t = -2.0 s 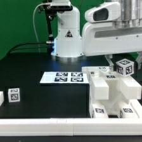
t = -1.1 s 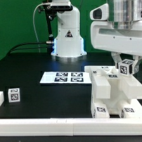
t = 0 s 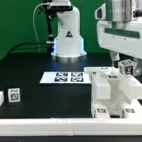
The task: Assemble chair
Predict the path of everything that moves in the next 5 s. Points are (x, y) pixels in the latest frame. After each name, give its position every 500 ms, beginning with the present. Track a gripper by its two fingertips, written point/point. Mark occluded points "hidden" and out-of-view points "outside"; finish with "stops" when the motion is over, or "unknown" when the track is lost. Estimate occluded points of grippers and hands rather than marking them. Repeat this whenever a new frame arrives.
gripper: (120, 68)/(132, 74) (113, 70)/(140, 72) (119, 70)/outside (123, 69)/(134, 70) (125, 69)/(132, 72) (125, 69)/(132, 72) (116, 69)/(141, 72) (115, 70)/outside (123, 71)/(133, 72) (127, 71)/(131, 73) (122, 70)/(134, 74)

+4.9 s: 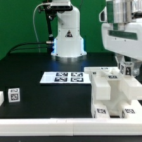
gripper: (126, 71)/(131, 74) (115, 70)/(139, 74) (116, 70)/outside (123, 71)/(135, 71) (129, 70)/(135, 72) (127, 70)/(136, 74) (119, 70)/outside (116, 72)/outside (123, 72)/(135, 72) (125, 71)/(133, 73) (128, 71)/(131, 73)

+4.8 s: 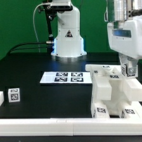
white cube nut with markers: (130, 70) (126, 70) (125, 70) (125, 70) (126, 70) (129, 71) (130, 71) (128, 71) stops
white chair assembly: (116, 91) (112, 91) (112, 91) (112, 91) (114, 91) (114, 91) (116, 91) (115, 91) stops
gripper: (126, 71)/(130, 73) (128, 70)/(133, 74) (115, 71)/(139, 74) (113, 72)/(140, 74) (122, 72)/(131, 73) (126, 72)/(129, 74) (130, 72)/(129, 74) (129, 70)/(132, 75) (120, 69)/(139, 73) (113, 72)/(141, 74) (122, 72)/(132, 73)

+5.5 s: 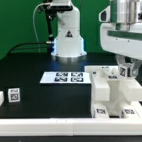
gripper: (124, 72)/(131, 75) (127, 73)/(130, 75) (128, 73)/(129, 76) (123, 63)/(128, 68) (112, 55)/(119, 59) (87, 52)/(102, 52) (78, 56)/(99, 54) (47, 66)/(72, 64) (39, 67)/(64, 66) (33, 68)/(56, 67) (22, 75)/(29, 78)

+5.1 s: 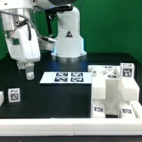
white cube nut with markers: (14, 95) (14, 95) (14, 95) (21, 92) (30, 87) (40, 87) (37, 87) (39, 90) (40, 90) stops
gripper: (23, 75)/(29, 78) (14, 84)/(12, 90) (13, 91)/(12, 99) (13, 93)/(13, 97) (25, 87)/(31, 88) (35, 87)/(43, 87) (32, 87)/(41, 87) (27, 87)/(47, 86) (25, 87)/(46, 87) (24, 83)/(42, 87) (23, 83)/(39, 87)

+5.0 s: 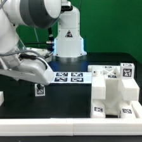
white cube nut with markers: (40, 90) (40, 90) (40, 90) (40, 90) (40, 90) (40, 90) (41, 88) (45, 78) (55, 69) (73, 63) (91, 57)
gripper: (23, 83)/(39, 87) (28, 82)/(38, 89) (30, 84)/(33, 91) (32, 84)/(33, 93) (34, 81)/(35, 91) (37, 85)/(38, 96) (38, 87)/(38, 93) (43, 72)/(45, 75) (44, 73)/(47, 76) (66, 58)/(72, 59) (86, 56)/(96, 56)

